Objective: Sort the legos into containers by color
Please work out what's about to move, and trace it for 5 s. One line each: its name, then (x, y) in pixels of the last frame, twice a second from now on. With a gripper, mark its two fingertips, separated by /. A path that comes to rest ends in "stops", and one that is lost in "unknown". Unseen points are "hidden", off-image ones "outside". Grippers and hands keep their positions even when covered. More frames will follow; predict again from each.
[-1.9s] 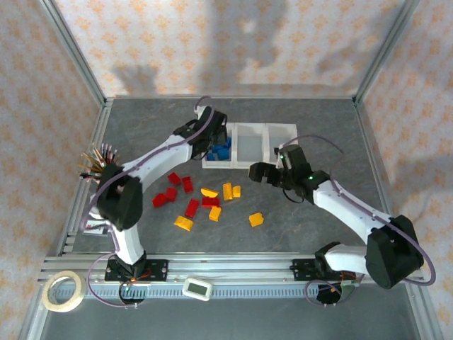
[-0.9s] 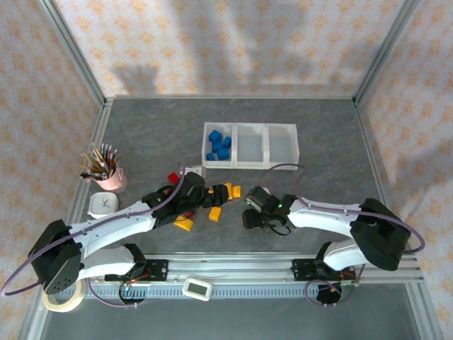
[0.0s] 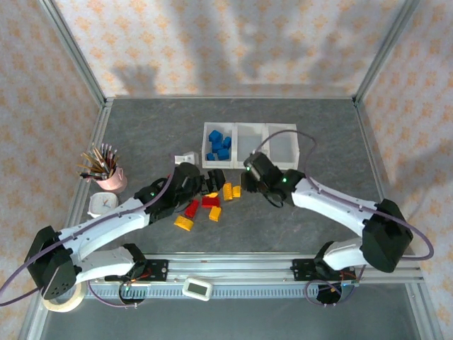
small yellow lego: (236, 191) (236, 191) (236, 191) (236, 191) (236, 191) (236, 191) (236, 191) hidden hidden hidden (251, 152)
robot's left gripper: (197, 179)/(220, 174) (182, 160)/(205, 152) (184, 160)/(207, 152) (186, 158)/(209, 150) (182, 163)/(204, 156) (181, 177)/(203, 170) (181, 181)/(202, 174) (182, 182)/(203, 175) (186, 173)/(207, 166) (189, 163)/(211, 156) (189, 159)/(212, 152)
robot's right gripper: (246, 179)/(256, 179) (247, 147)/(257, 147) (243, 137)/(255, 137) (243, 135)/(255, 134) (246, 159)/(259, 158) (235, 180)/(247, 180) (233, 188)/(242, 188) (237, 187)/(241, 187) (248, 164)/(252, 165) (247, 144)/(252, 144) (244, 138)/(251, 139)

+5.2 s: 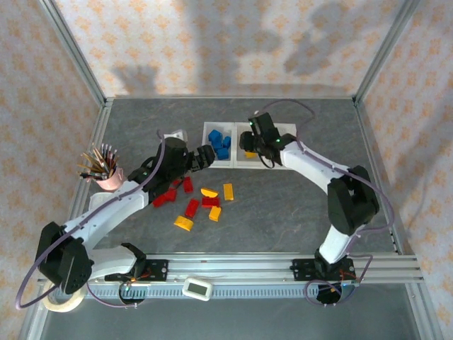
long yellow lego: (228, 192) (228, 192) hidden hidden hidden hidden hidden (240, 150) stops
robot's left gripper: (187, 158)/(210, 151) (179, 176)/(200, 169) (176, 183)/(197, 175) (176, 183)/(197, 175) (177, 182)/(198, 173) (184, 170)/(205, 162) (189, 162)/(211, 155) (188, 159)/(210, 152) (177, 171)/(198, 163) (165, 183)/(185, 173) (160, 187)/(180, 176)
robot's right gripper: (244, 140)/(252, 141) (228, 182)/(240, 180) (226, 196)/(238, 194) (226, 195)/(234, 193) (230, 185)/(237, 184) (247, 150)/(255, 151) (242, 141)/(252, 142) (246, 136)/(256, 136) (230, 165)/(241, 164) (204, 187)/(220, 183) (198, 190)/(215, 185)

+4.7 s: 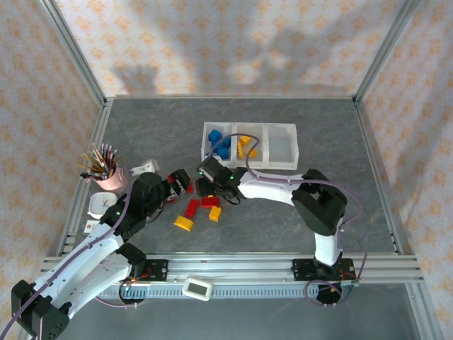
curved yellow lego: (207, 192) hidden hidden hidden (246, 140) (246, 141) (248, 143) stops
robot's left gripper: (163, 184)/(184, 174) (159, 187)/(180, 176) (159, 187)/(180, 176) (162, 188)/(183, 177) (172, 172)/(194, 163) (180, 162)/(201, 153) (180, 157)/(202, 149) (168, 169)/(190, 160) (161, 185)/(182, 175) (160, 189)/(181, 178) (160, 189)/(182, 179)
robot's right gripper: (202, 187)/(219, 183) (200, 191)/(216, 185) (207, 190)/(216, 186) (217, 180)/(221, 179) (245, 144)/(250, 144) (247, 129)/(253, 129) (245, 126)/(255, 127) (225, 165)/(240, 163) (208, 205)/(228, 201) (210, 211)/(228, 209) (219, 212)/(227, 210)

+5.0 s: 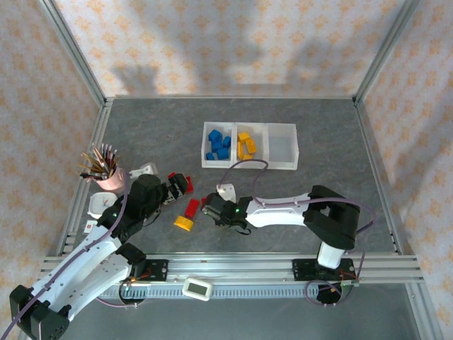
large yellow lego: (183, 223) (183, 223) (183, 223) (183, 223) (183, 223) (183, 223) (183, 223) (183, 223) hidden (199, 205) (230, 163)
robot's left gripper: (160, 189)/(182, 179) (166, 184)/(187, 175) (174, 169)/(195, 160) (176, 161)/(198, 152) (169, 160)/(191, 151) (155, 177)/(176, 167) (147, 186)/(168, 174) (143, 188)/(164, 175) (143, 188)/(164, 175) (144, 188)/(165, 175) (156, 179)/(179, 168)
robot's right gripper: (219, 212)/(227, 210) (227, 187)/(235, 186) (246, 144)/(254, 145) (243, 136)/(254, 137) (229, 150)/(244, 148) (197, 192)/(214, 187) (184, 225)/(199, 214) (184, 227)/(194, 218) (187, 225)/(193, 218) (195, 224)/(199, 219) (229, 170)/(235, 169)

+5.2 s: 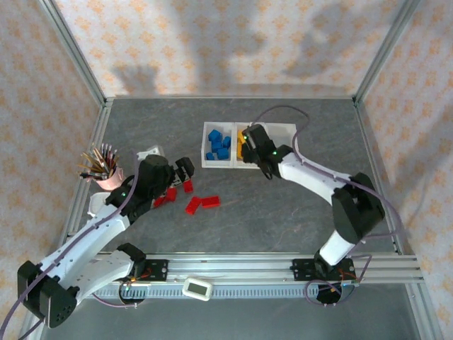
red rectangular lego: (210, 202) (210, 202) (210, 202) (210, 202) (209, 200) (208, 197) (223, 184) (255, 158) (277, 141) (277, 144) (277, 145)
robot's left gripper: (165, 173)/(187, 163) (170, 166)/(192, 157) (167, 164)/(189, 154) (158, 177)/(179, 166) (156, 182)/(177, 170) (155, 182)/(176, 170) (155, 182)/(176, 170) (166, 179)/(186, 169) (190, 175)/(210, 168) (200, 166)/(221, 159) (199, 163)/(220, 156)
robot's right gripper: (247, 149)/(253, 149) (246, 140)/(256, 140) (231, 149)/(245, 147) (220, 201)/(233, 193) (213, 207)/(226, 196) (208, 200)/(217, 194) (210, 201)/(215, 197) (234, 176)/(240, 174) (278, 144)/(284, 145) (275, 135)/(283, 136) (275, 127)/(286, 129)

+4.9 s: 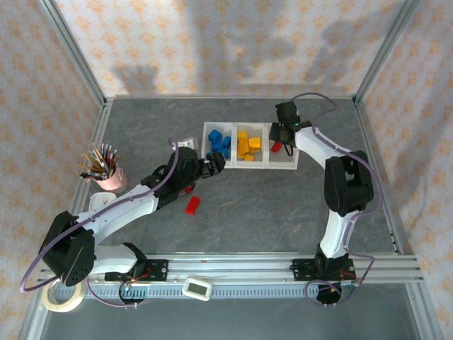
robot's left gripper: (200, 164)/(221, 157) (186, 161)/(208, 154) (166, 178)/(188, 169) (155, 184)/(176, 173) (151, 186)/(172, 174) (151, 186)/(172, 174) (150, 186)/(171, 174) (160, 183)/(182, 172) (182, 169)/(203, 161) (186, 164)/(207, 157) (185, 164)/(206, 156)
robot's right gripper: (275, 134)/(285, 136) (249, 144)/(262, 145) (208, 191)/(223, 187) (187, 203)/(206, 198) (192, 205)/(209, 200) (200, 210)/(217, 205) (204, 211)/(213, 209) (217, 196)/(223, 195) (274, 154)/(280, 155) (279, 145)/(288, 147) (276, 137)/(286, 139)

